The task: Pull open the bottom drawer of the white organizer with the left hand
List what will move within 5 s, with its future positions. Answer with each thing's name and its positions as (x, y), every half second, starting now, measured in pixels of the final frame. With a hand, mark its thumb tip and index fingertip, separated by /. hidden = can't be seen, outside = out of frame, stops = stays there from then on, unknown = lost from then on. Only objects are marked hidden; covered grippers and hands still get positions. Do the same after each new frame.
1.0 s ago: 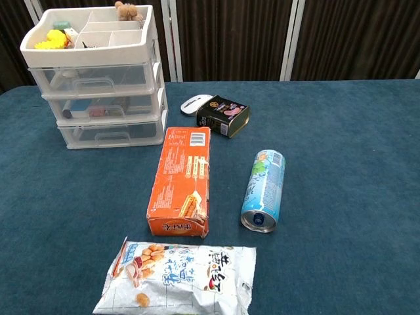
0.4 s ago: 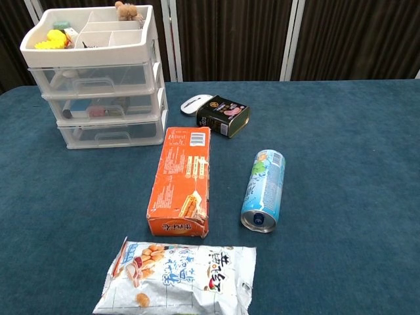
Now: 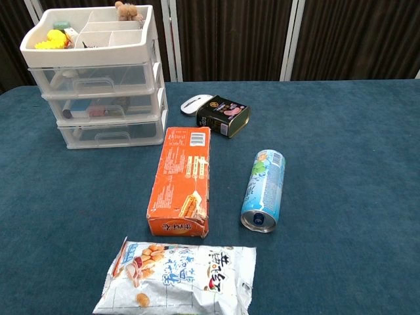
clear plastic drawer with marker: (114, 125) (114, 125) (114, 125) (114, 125) (114, 125) (114, 125) (114, 125) (115, 125) (114, 131) (110, 142) (110, 145)
white marker with blue cap: hidden hidden hidden hidden hidden hidden hidden hidden (112, 131) (108, 147) (106, 159)
left robot hand: outside outside (62, 138)/(72, 125) (91, 145)/(95, 136) (116, 147)/(117, 140) (125, 150)/(123, 144) (131, 148)/(127, 141) (133, 148)/(130, 141) (134, 154)/(134, 147) (123, 170)/(131, 163) (114, 182)/(124, 169)

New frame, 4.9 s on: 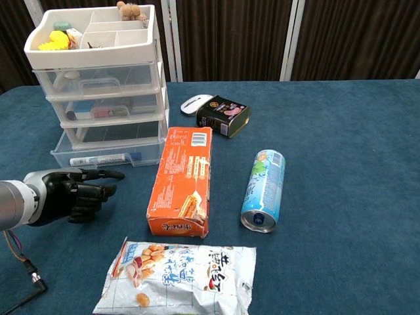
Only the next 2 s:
clear plastic drawer with marker: (110, 145) (110, 145) (109, 147) (108, 156) (105, 166)
white marker with blue cap: (106, 159) (106, 159) (106, 161) (104, 169) (101, 180)
left robot hand: (115, 188)/(124, 176) (110, 156)/(125, 140) (106, 157)/(117, 147) (107, 166)/(117, 161) (102, 171)/(115, 173)

